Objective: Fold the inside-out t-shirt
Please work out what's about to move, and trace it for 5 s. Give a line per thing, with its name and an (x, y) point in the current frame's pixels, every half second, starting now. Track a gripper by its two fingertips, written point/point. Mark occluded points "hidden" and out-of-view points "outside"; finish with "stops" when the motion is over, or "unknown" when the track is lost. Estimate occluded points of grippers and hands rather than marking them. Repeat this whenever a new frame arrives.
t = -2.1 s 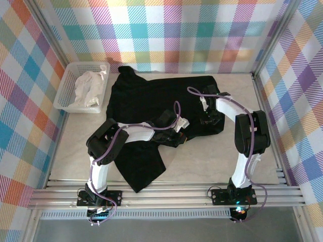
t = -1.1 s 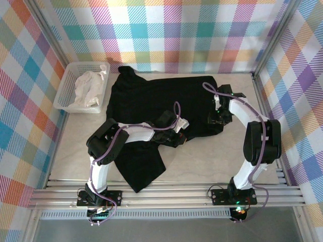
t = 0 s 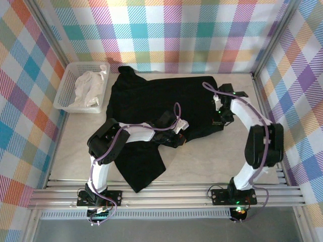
black floral t-shirt: (157, 119) (157, 119) (157, 119) (157, 119) (157, 119) (157, 117) (157, 101) (152, 106) (158, 115) (151, 81) (149, 71)
robot's left gripper: (185, 142)/(185, 142) (188, 144)/(188, 144) (180, 140)/(185, 143) (137, 156)/(145, 156) (127, 180)/(137, 180) (132, 174)/(132, 174) (95, 98)/(95, 98) (26, 45)/(26, 45) (82, 22)/(82, 22) (71, 18)/(72, 18) (7, 19)/(7, 19)
robot's right gripper: (216, 123)/(216, 123) (216, 122)/(217, 122) (219, 119)/(219, 119) (215, 116)/(215, 116) (212, 115)/(212, 116) (213, 114)/(213, 114) (230, 83)/(231, 83) (274, 73)/(275, 73) (242, 51)/(243, 51) (251, 35)/(252, 35) (287, 46)/(288, 46)

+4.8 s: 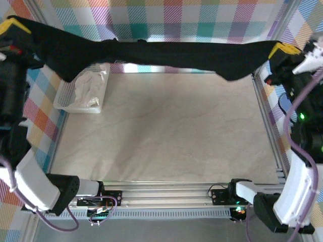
black floral t-shirt: (144, 55) (156, 96) (162, 119) (164, 124) stops
robot's left gripper: (18, 18)/(18, 18) (50, 9)/(50, 9) (106, 38)/(110, 37) (115, 59)/(127, 56) (145, 113)/(156, 110) (147, 122)/(158, 120) (148, 126)/(159, 124) (148, 127)/(159, 125) (146, 132)/(157, 130) (146, 134)/(157, 132) (146, 131)/(157, 130)
robot's right gripper: (277, 43)/(278, 43) (271, 38)/(272, 38) (223, 46)/(224, 46) (216, 78)/(223, 78) (234, 132)/(240, 136) (235, 137)/(240, 141) (234, 142)/(238, 146) (238, 142)/(238, 143) (237, 138)/(240, 140) (236, 140)/(236, 140) (240, 139)/(240, 139)

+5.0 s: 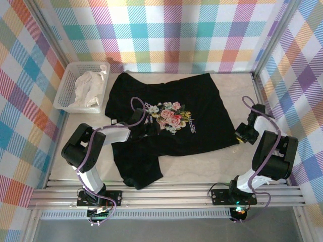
black floral t-shirt: (165, 124) (165, 123) (165, 123) (165, 123) (165, 123) (164, 123) (165, 121) (166, 117) stops
robot's left gripper: (146, 131)/(157, 130) (146, 131)/(157, 129) (146, 131)/(157, 129) (147, 131)/(157, 129) (137, 137)/(149, 135) (124, 158)/(137, 155) (137, 131)/(149, 129) (141, 117)/(153, 115) (118, 160)/(132, 157) (120, 169)/(131, 167) (121, 170)/(123, 170)
robot's right gripper: (240, 139)/(240, 139) (239, 137)/(243, 139) (236, 141)/(242, 145) (237, 144)/(239, 145) (236, 136)/(236, 136) (233, 130)/(233, 131) (232, 130)/(232, 130) stops

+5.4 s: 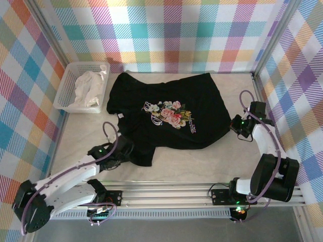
black floral t-shirt: (165, 116) (165, 101) (166, 113) (170, 109) (149, 84) (149, 112) (169, 127) (166, 123) (165, 120) stops
robot's left gripper: (122, 153)/(122, 153) (96, 90)/(96, 90) (37, 60)/(37, 60) (87, 38)/(87, 38) (42, 34)/(42, 34) outside (85, 21)/(86, 21) (122, 63)/(131, 61) (120, 79)/(132, 73) (128, 124)/(139, 117) (129, 125)/(140, 118)
robot's right gripper: (231, 126)/(231, 126) (246, 91)/(246, 91) (286, 74)/(287, 74) (253, 57)/(254, 58) (266, 54)/(267, 54) (298, 75)/(299, 75) (258, 52)/(259, 52) (214, 63)/(220, 65) (210, 94)/(219, 96) (230, 138)/(237, 143) (229, 145)/(236, 150)

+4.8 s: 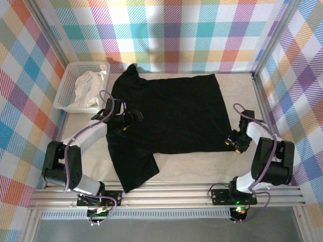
black floral t-shirt: (165, 120) (164, 120) (164, 120) (164, 120) (164, 120) (165, 116) (166, 108) (166, 106) stops
robot's left gripper: (129, 125)/(140, 118) (129, 130)/(141, 125) (120, 168)/(132, 164) (118, 185)/(128, 181) (126, 184)/(128, 183) (122, 165)/(122, 165) (112, 127)/(112, 127) (110, 115)/(111, 115) (112, 107)/(112, 107) (111, 104)/(116, 99) (118, 119)/(125, 113)
robot's right gripper: (229, 144)/(236, 149) (231, 144)/(233, 145) (231, 138)/(232, 138) (230, 137)/(230, 137) (230, 137)/(231, 137) (232, 140)/(232, 140) (232, 126)/(233, 126) (228, 115)/(229, 115) (226, 111)/(227, 112) (220, 103)/(226, 106) (213, 115)/(220, 117)

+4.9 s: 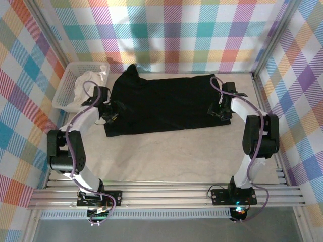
black floral t-shirt: (166, 104) (168, 106) (176, 114) (182, 119) (183, 120) (183, 120) (183, 120) (183, 120) (183, 120) (182, 123) (179, 132)
robot's left gripper: (115, 116)/(122, 110) (118, 127)/(125, 121) (133, 143)/(142, 139) (123, 143)/(130, 139) (124, 146)/(129, 142) (124, 146)/(129, 142) (124, 146)/(129, 142) (122, 145)/(128, 142) (129, 136)/(138, 133) (133, 141)/(141, 138) (127, 132)/(136, 128)
robot's right gripper: (212, 113)/(219, 116) (218, 120)/(225, 121) (240, 135)/(248, 138) (155, 132)/(161, 126) (145, 142)/(148, 136) (148, 132)/(149, 131) (155, 120)/(155, 120) (169, 117)/(176, 115) (214, 127)/(222, 131) (222, 136)/(228, 141) (220, 124)/(228, 130)

